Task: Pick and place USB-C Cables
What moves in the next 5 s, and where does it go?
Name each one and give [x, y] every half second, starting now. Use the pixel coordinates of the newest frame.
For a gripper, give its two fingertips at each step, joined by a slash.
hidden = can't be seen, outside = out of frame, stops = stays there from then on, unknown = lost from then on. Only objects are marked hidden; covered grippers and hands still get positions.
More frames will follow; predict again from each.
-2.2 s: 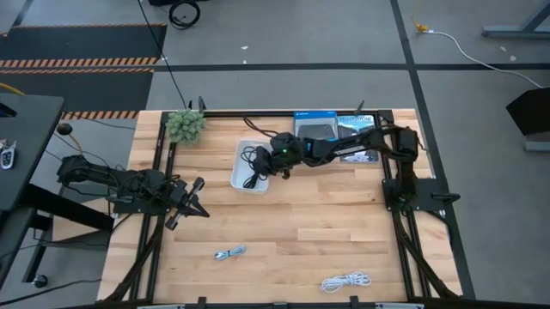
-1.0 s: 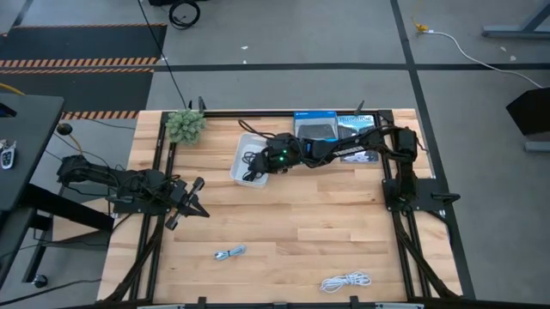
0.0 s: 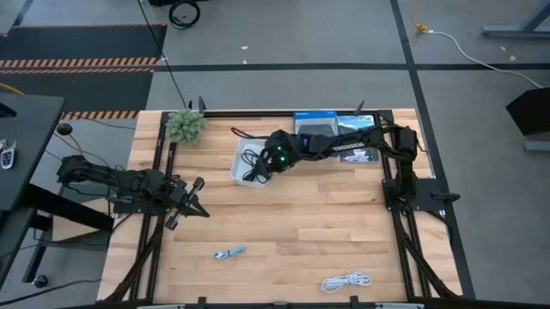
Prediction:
robot's right gripper: [254, 173]/[265, 171] [246, 168]/[256, 165] [247, 168]/[250, 154] [256, 172]/[258, 160] [256, 165]/[259, 153] [263, 175]/[264, 163] [266, 173]/[267, 160] [255, 182]/[255, 170] [250, 171]/[252, 160] [251, 171]/[253, 160] [252, 177]/[252, 165]

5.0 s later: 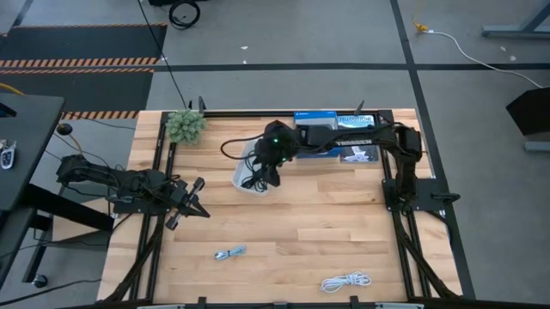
white coiled cable: [345, 282] [345, 282] [345, 282] [345, 282] [345, 282] [345, 282] [346, 282] [346, 282] [346, 282] [339, 265] [331, 245]
robot's right gripper: [252, 177]/[252, 165] [259, 184]/[256, 170] [300, 211]/[291, 198] [337, 234]/[327, 222] [354, 247]/[345, 236] [357, 271]/[348, 260] [354, 287]/[345, 274] [352, 290]/[344, 275] [353, 286]/[348, 278] [357, 281]/[354, 275] [347, 256]/[344, 250]

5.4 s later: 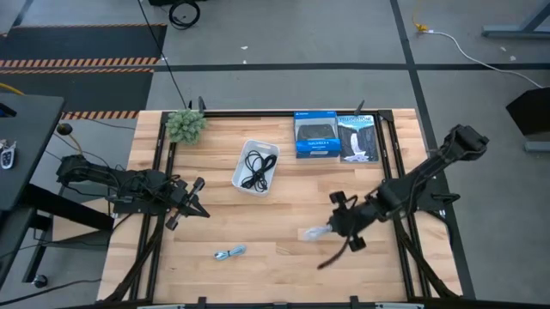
white coiled cable: [325, 229] [311, 208] [297, 186] [288, 153] [285, 129] [267, 142] [257, 157] [254, 166] [251, 167] stops
robot's right gripper: [330, 232]/[328, 226] [316, 211]/[314, 206] [300, 188]/[299, 182] [289, 157]/[290, 150] [285, 135]/[287, 129] [267, 148]/[269, 145] [251, 159]/[254, 159] [251, 169]/[255, 170] [247, 161]/[254, 166] [244, 159]/[252, 163] [237, 166]/[239, 158]

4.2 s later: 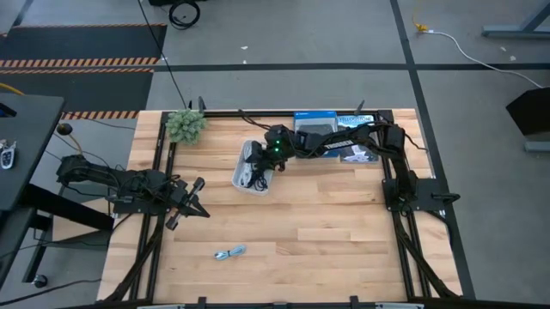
robot's right gripper: [245, 161]/[254, 166] [242, 154]/[249, 155] [236, 186]/[235, 172] [236, 221]/[232, 207] [232, 242]/[226, 229] [227, 264]/[220, 251] [235, 252]/[228, 242] [243, 259]/[235, 250] [243, 255]/[239, 250] [240, 250]/[238, 247] [240, 251]/[234, 242]

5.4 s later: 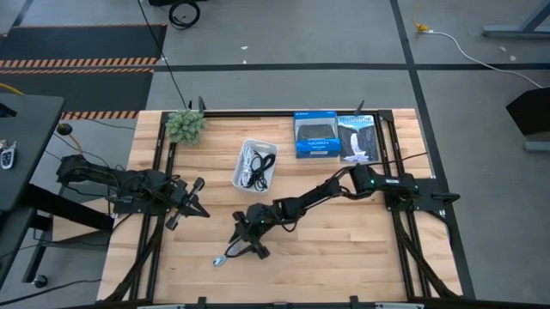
light blue bundled cable: [227, 255] [227, 254] [225, 245] [224, 231] [225, 203] [226, 174] [236, 130] [250, 95] [258, 76] [257, 97] [253, 127]
robot's right gripper: [236, 256]/[229, 244] [235, 253]/[230, 244] [234, 246]/[233, 245] [230, 229]/[230, 228] [234, 205]/[233, 204] [236, 175]/[236, 173] [249, 123]/[249, 122] [268, 89]/[268, 87] [272, 78]/[273, 76] [269, 99]/[270, 98] [262, 128]/[262, 127]

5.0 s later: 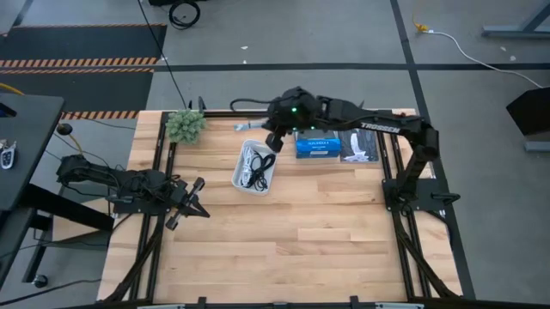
light blue bundled cable: [253, 125] [260, 155] [259, 160] stops
robot's right gripper: [262, 125]/[262, 125] [272, 154]/[273, 153] [273, 151]/[274, 151] [268, 154]/[272, 152] [256, 165]/[259, 162] [258, 162]/[261, 159] [260, 135]/[263, 130] [273, 94]/[276, 88] [323, 61]/[326, 54] [383, 58]/[386, 50] [426, 65]/[428, 57]

